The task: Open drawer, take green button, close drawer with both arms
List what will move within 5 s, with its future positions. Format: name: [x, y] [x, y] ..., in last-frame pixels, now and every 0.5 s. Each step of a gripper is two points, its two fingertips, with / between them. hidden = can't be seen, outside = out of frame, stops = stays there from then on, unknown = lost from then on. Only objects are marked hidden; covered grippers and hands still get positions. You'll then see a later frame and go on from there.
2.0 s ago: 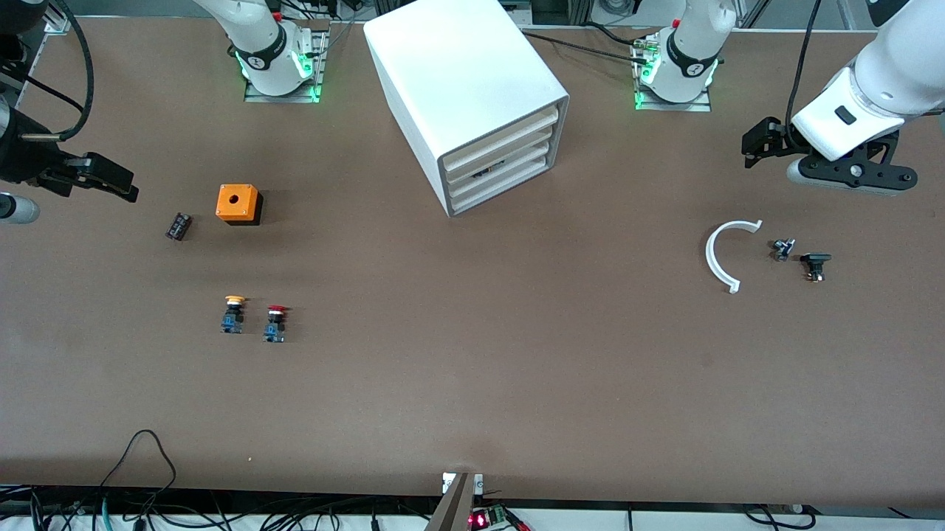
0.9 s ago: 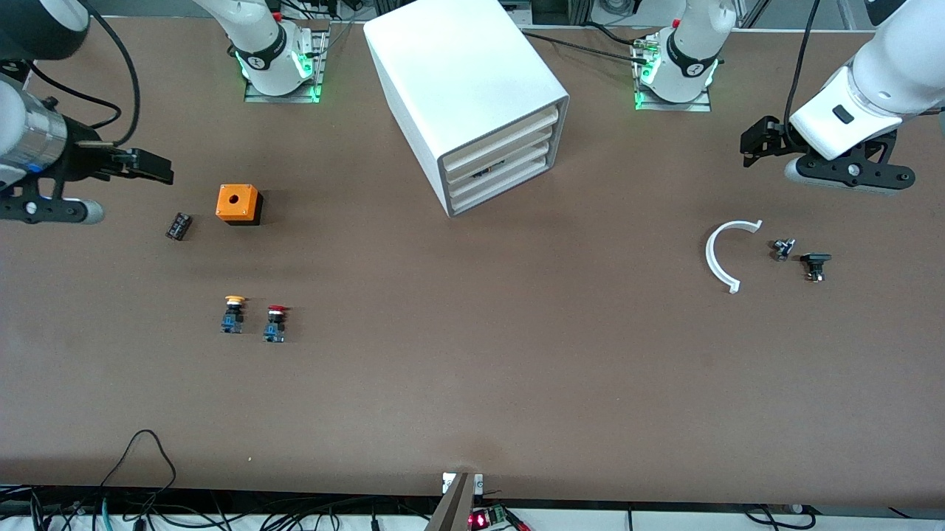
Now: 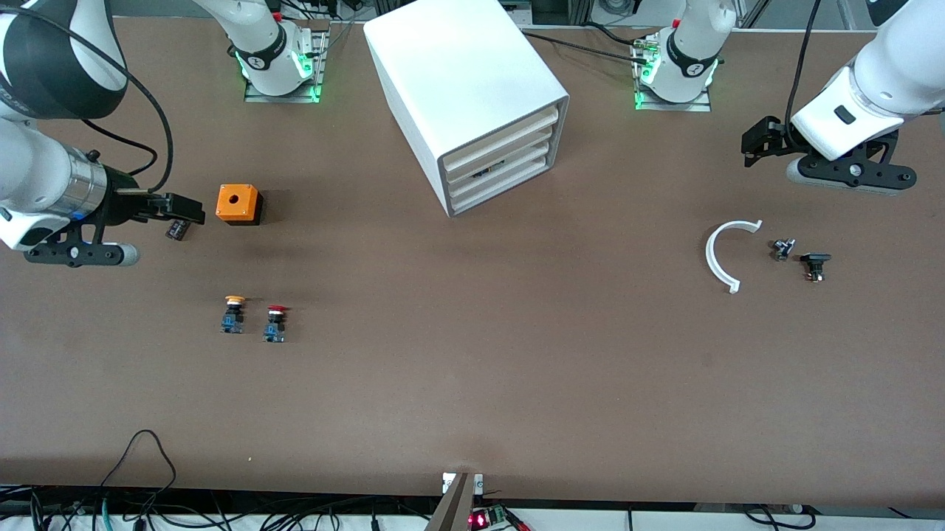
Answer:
green push button: [487, 170] [487, 170] [487, 170] [487, 170] [487, 170] [487, 170] [487, 170] [487, 170] [488, 171] [515, 204] [534, 228]
white drawer: [478, 150] [478, 150] [478, 150] [478, 150] [478, 150] [478, 150] [478, 150] [478, 150] [481, 153] [505, 181] [521, 201]
robot's left gripper: [748, 162]/[808, 170] [749, 162]/[809, 170] [699, 132]/[746, 146] [634, 160]/[662, 181] [589, 180]/[598, 206] [549, 172]/[552, 196] [533, 162]/[533, 177] [519, 156]/[518, 166] [518, 158]/[518, 161] [545, 194]/[545, 197] [568, 217]/[568, 222]
robot's right gripper: [148, 216]/[200, 218] [163, 230]/[213, 238] [203, 241]/[251, 254] [248, 257]/[292, 275] [276, 264]/[317, 287] [285, 269]/[324, 295] [306, 274]/[341, 305] [327, 275]/[358, 310] [354, 266]/[381, 305] [404, 246]/[429, 285] [457, 231]/[482, 268]

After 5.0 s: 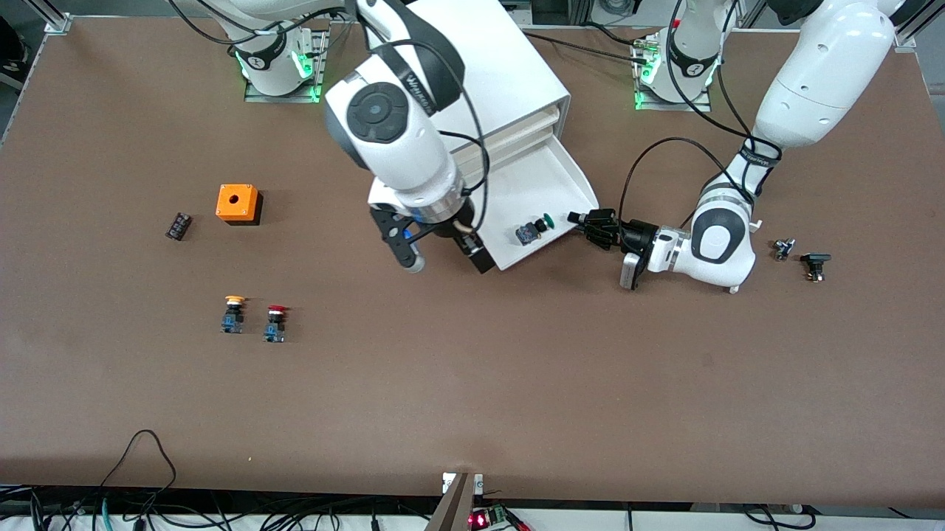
green push button: [534, 229] [534, 229] [534, 229] [534, 229] [532, 230] [525, 234] [464, 271] [387, 298] [325, 315] stops
white drawer: [521, 202] [521, 202] [521, 202] [521, 202] [521, 202] [521, 202] [521, 202] [521, 202] [516, 196] [497, 173] [483, 155]
robot's left gripper: [568, 217]/[569, 223] [601, 209]/[608, 226] [656, 212]/[684, 225] [686, 223]/[729, 237] [683, 238]/[728, 251] [658, 254]/[702, 259] [602, 265]/[640, 258] [548, 252]/[581, 240] [547, 251]/[579, 236] [518, 225]/[551, 211] [498, 196]/[532, 183]
robot's right gripper: [461, 229]/[486, 266] [497, 216]/[525, 248] [508, 211]/[534, 240] [507, 218]/[531, 246] [515, 229]/[526, 241] [506, 235]/[518, 248] [452, 280]/[468, 289] [366, 316]/[385, 320] [302, 331]/[321, 330] [307, 336]/[325, 334] [306, 338]/[330, 333]

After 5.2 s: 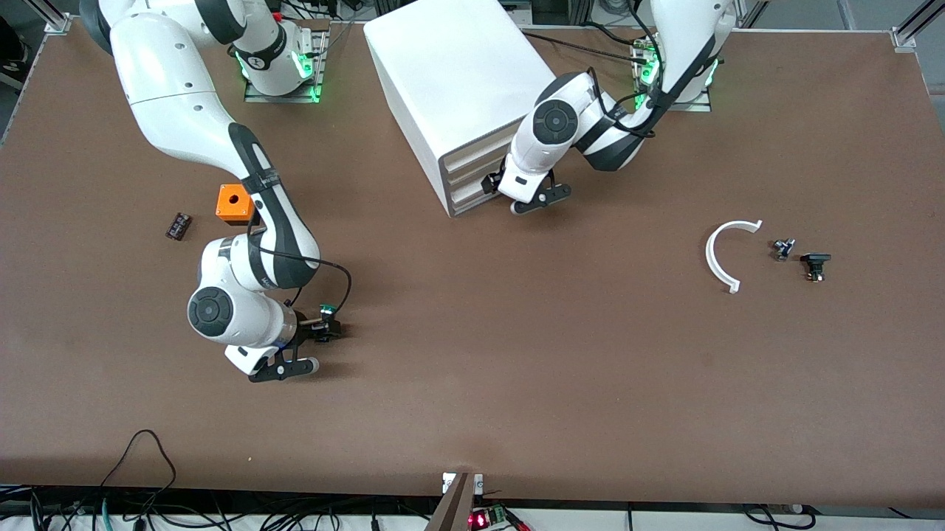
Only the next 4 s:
robot's left gripper: [492, 189]/[526, 177] [489, 184]/[523, 171] [515, 201]/[555, 191] [600, 222]/[652, 221] [700, 211]/[760, 221] [771, 189]/[827, 203] [752, 186]/[811, 196] stops
robot's right gripper: [300, 339]/[332, 334] [253, 343]/[295, 338] [174, 308]/[221, 308] [107, 245]/[161, 245] [49, 206]/[115, 207] [34, 188]/[102, 189] [19, 192]/[84, 194] [28, 160]/[91, 162] [43, 162]/[104, 163]

